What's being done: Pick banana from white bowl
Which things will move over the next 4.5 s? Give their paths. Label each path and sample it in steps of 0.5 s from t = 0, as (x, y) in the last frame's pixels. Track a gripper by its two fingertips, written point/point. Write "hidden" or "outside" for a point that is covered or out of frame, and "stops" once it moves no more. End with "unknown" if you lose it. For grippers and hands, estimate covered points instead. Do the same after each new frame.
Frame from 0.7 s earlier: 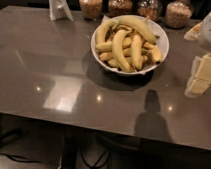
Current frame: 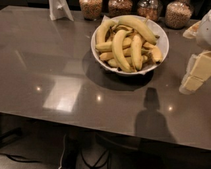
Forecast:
yellow banana: (139, 27) (139, 27) (139, 27) (139, 27) (139, 27) (139, 27) (139, 27) (139, 27) (139, 25) (140, 22)
robot gripper: (185, 91)/(185, 35) (169, 78)/(174, 30) (153, 64)/(163, 24) (141, 53)/(155, 20) (134, 44)/(147, 16) (127, 37)/(139, 17) (126, 34)/(134, 21) (127, 32)/(134, 22) (129, 29)/(135, 19) (131, 25)/(136, 16)

